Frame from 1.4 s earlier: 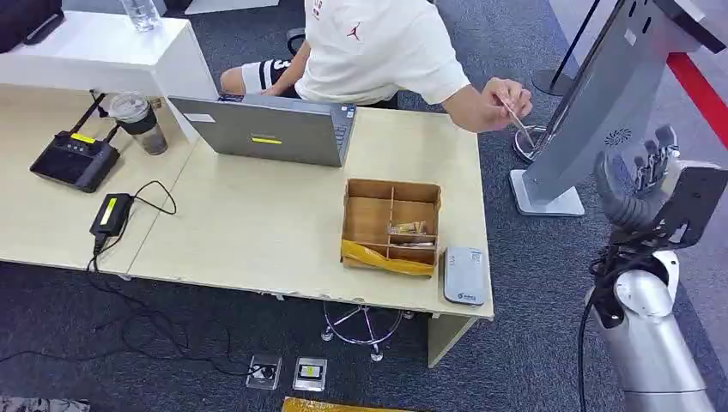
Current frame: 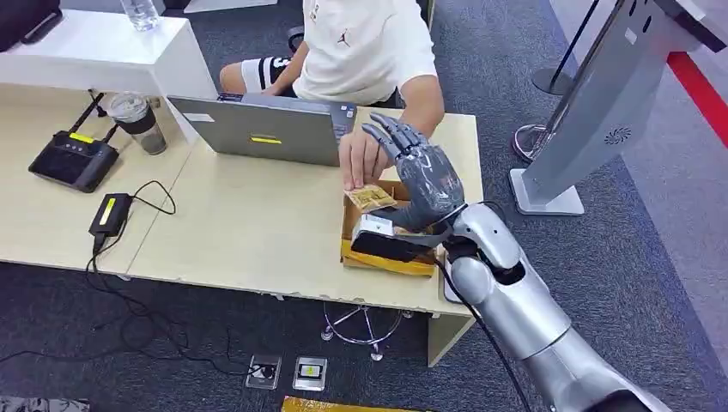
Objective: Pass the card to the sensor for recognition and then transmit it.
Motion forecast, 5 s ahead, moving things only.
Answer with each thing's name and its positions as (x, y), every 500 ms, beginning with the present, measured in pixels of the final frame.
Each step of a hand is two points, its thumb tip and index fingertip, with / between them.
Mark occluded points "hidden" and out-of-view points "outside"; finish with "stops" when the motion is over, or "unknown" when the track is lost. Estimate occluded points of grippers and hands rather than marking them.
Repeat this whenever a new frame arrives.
yellow card: (371, 198) (375, 197) (380, 195) (400, 195) (468, 193) (478, 205) (478, 226) (478, 247) (478, 267) (479, 225) (491, 136)
right robot hand: (369, 213)/(364, 126) (376, 208)/(368, 149) (383, 202)/(373, 172) (407, 198)/(395, 186) (473, 199)/(458, 190) (482, 209)/(468, 201) (483, 230)/(469, 220) (483, 250)/(471, 239) (483, 271)/(472, 258) (480, 225)/(473, 219) (488, 133)/(490, 122)
human hand on the right: (349, 182)/(358, 187) (370, 163)/(378, 170) (391, 144)/(397, 153) (441, 159)/(452, 171) (430, 180)/(441, 183) (429, 181)/(441, 186) (427, 181)/(439, 186) (424, 180)/(436, 186) (422, 180)/(433, 186) (432, 175)/(441, 181) (420, 132)/(429, 141)
human hand on the left: (264, 94)/(255, 101) (262, 94)/(253, 100) (260, 93)/(250, 100) (258, 90)/(246, 94) (249, 92)/(239, 99) stops

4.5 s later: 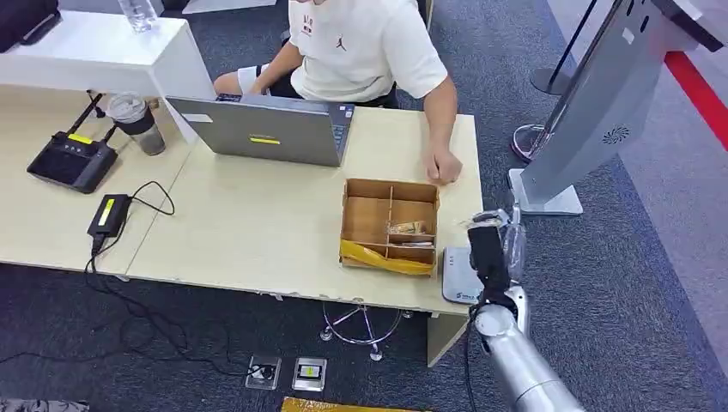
yellow card: (479, 225) (491, 136) (420, 107) (417, 125) (399, 141) hidden hidden (412, 161) (407, 163) (404, 170) (404, 171)
right robot hand: (480, 225)/(473, 219) (488, 133)/(490, 122) (424, 112)/(409, 101) (431, 127)/(420, 120) (437, 137)/(449, 82) (398, 157)/(421, 88) (345, 232)/(345, 165) (320, 274)/(308, 210) (344, 263)/(336, 204) (381, 251)/(379, 194) (394, 254)/(394, 198)
human hand on the right: (432, 175)/(441, 181) (420, 132)/(429, 141) (392, 105)/(409, 112) (409, 123)/(419, 127) (406, 132)/(413, 138) (415, 146)/(421, 158) (412, 151)/(416, 164) (407, 152)/(411, 167) (400, 153)/(407, 169) (397, 166)/(404, 176) (399, 167)/(404, 176)

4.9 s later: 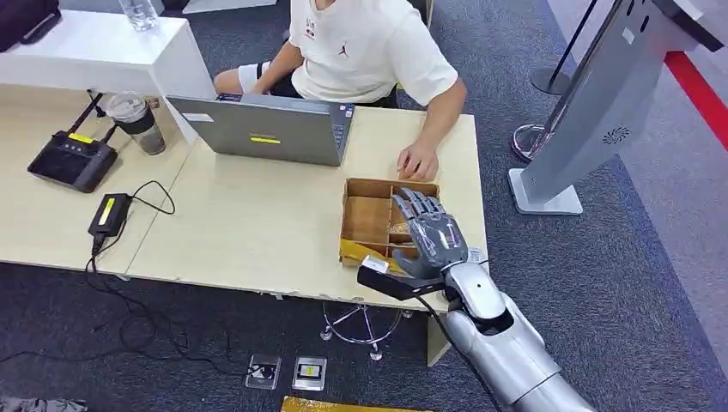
right robot hand: (396, 253)/(395, 197) (389, 257)/(389, 201) (386, 260)/(385, 203) (391, 260)/(392, 206) (393, 260)/(394, 207) (395, 259)/(395, 213) (396, 259)/(396, 220) (397, 259)/(395, 226) (399, 260)/(396, 229) (403, 257)/(402, 230) (417, 245)/(412, 229)
human hand on the left: (253, 94)/(242, 101) (253, 94)/(242, 101) (253, 94)/(242, 101) (253, 94)/(242, 101) (253, 94)/(242, 101) (245, 88)/(234, 91) (235, 79)/(224, 79) (230, 76)/(218, 74) (240, 83)/(225, 84) (266, 97)/(255, 104) (266, 97)/(255, 104)

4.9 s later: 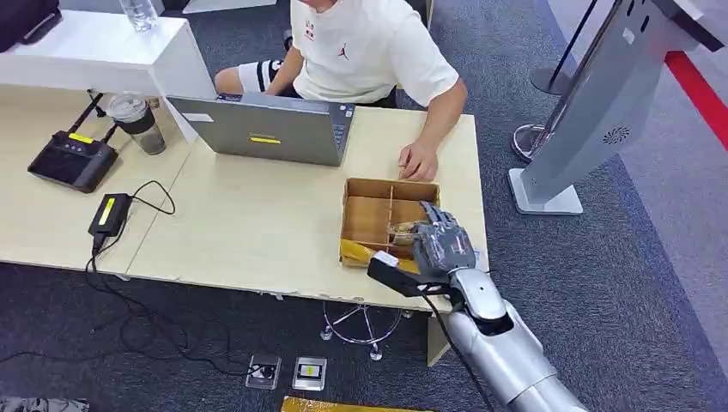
yellow packet: (407, 230) (411, 238) (415, 242) (419, 243) (423, 244) (448, 204) (457, 108) (428, 121) (398, 134) (393, 147) (395, 160)
divided cardboard box: (389, 225) (393, 234) (395, 239) (395, 241) (395, 244) (395, 244) (395, 244) (395, 244) (395, 244) (393, 239) (391, 233)
right robot hand: (415, 245)/(411, 229) (423, 249)/(419, 231) (428, 250)/(424, 232) (429, 250)/(427, 231) (431, 250)/(430, 231) (457, 205)/(447, 191) (465, 116)/(453, 98) (476, 131)/(478, 90) (487, 145)/(502, 81) (530, 200)/(559, 158) (581, 264)/(623, 256)
human hand on the right: (400, 165)/(404, 176) (402, 165)/(405, 176) (404, 165)/(406, 175) (405, 164)/(407, 175) (407, 163)/(408, 175) (420, 131)/(420, 155) (396, 156)/(416, 172) (394, 159)/(407, 175) (393, 162)/(398, 179) (394, 169)/(394, 186) (396, 176)/(391, 193)

